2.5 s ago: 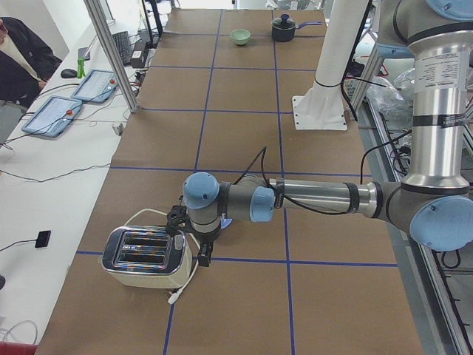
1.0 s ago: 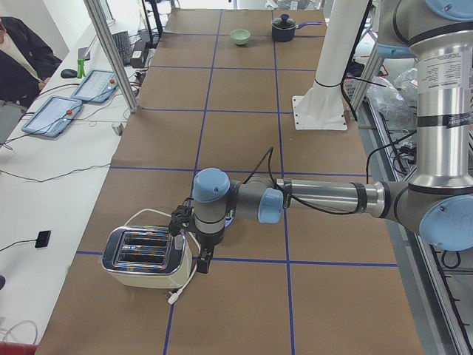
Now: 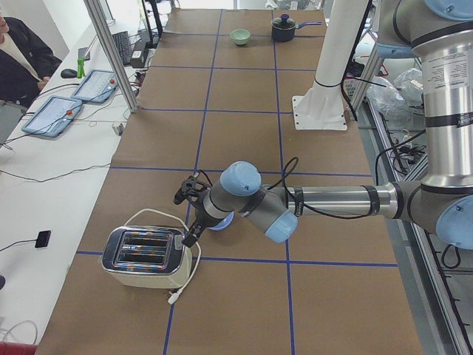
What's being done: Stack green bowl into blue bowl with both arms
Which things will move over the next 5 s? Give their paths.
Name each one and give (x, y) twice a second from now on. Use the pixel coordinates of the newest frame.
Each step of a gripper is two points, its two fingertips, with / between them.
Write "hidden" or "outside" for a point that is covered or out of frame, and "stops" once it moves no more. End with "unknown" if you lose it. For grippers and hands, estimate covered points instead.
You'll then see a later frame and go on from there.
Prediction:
blue bowl: (217, 217) (217, 217) (217, 217) (217, 217) (216, 216) (215, 216) (212, 205) (208, 187) (203, 147) (203, 116) (220, 107)
robot's left gripper: (185, 242)/(199, 220) (214, 235)/(218, 208) (226, 233)/(224, 208) (218, 230)/(214, 208) (215, 233)/(210, 213) (216, 235)/(212, 217) (214, 226)/(214, 225) (208, 202)/(208, 202) (191, 154)/(191, 153) (205, 122)/(205, 121) (222, 113)/(222, 112)
robot's right gripper: outside (221, 5)/outside (221, 8)/(220, 2) stops

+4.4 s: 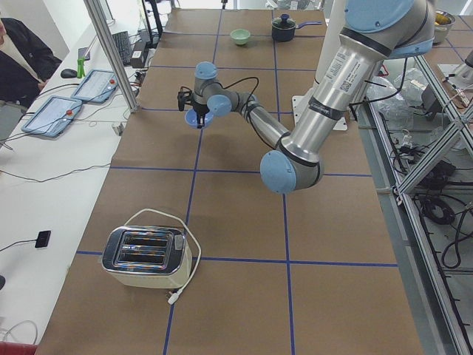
blue bowl: (199, 118) (215, 110) (227, 104) (231, 104) (231, 104) (231, 104) hidden hidden hidden hidden hidden
robot's left gripper: (200, 128)/(200, 128) (219, 114)/(219, 113) (227, 112)/(227, 112) (228, 114)/(229, 109) (222, 108)/(224, 94) (202, 137)/(209, 122) (198, 161)/(208, 146) stops
robot's right gripper: (223, 9)/(221, 3) (223, 9)/(222, 3) (222, 9)/(222, 3) (222, 9)/(222, 3) (224, 9)/(223, 4) (233, 12)/(232, 6) (238, 20)/(237, 13) (239, 28)/(238, 22) (241, 32)/(240, 27) (241, 31)/(241, 31) (232, 32)/(232, 31)

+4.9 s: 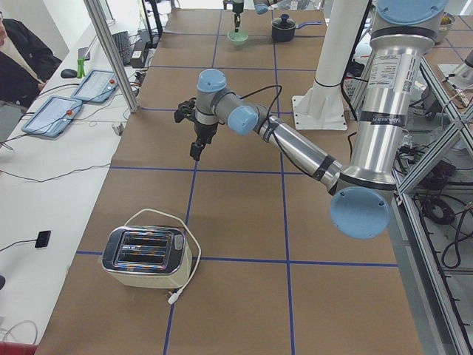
green bowl: (237, 38) (226, 52) (214, 65) (214, 79) (225, 92) (229, 98) stops
robot's left gripper: (197, 160)/(208, 145) (197, 163)/(208, 148) (198, 166)/(208, 150) (198, 168)/(208, 152) (198, 169)/(207, 153) (198, 169)/(207, 152) (198, 169)/(207, 152) (199, 171)/(207, 155) (200, 181)/(208, 164) (210, 215)/(217, 193) (228, 258)/(234, 231)
robot's right gripper: (235, 32)/(235, 31) (215, 34)/(215, 34) (208, 55)/(208, 55) (219, 78)/(219, 78) (229, 89)/(229, 89) (231, 90)/(231, 89) (232, 92)/(233, 88) (221, 81)/(225, 72) (204, 50)/(206, 42) (212, 26)/(211, 18) (229, 10)/(227, 2)

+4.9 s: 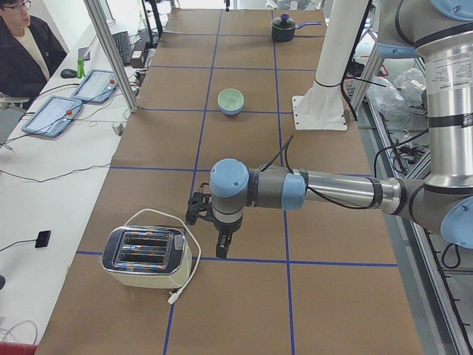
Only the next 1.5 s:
robot's left gripper: (224, 253)/(230, 226) (236, 266)/(241, 238) stops
robot's right gripper: (227, 11)/(225, 3) (236, 9)/(234, 1) stops

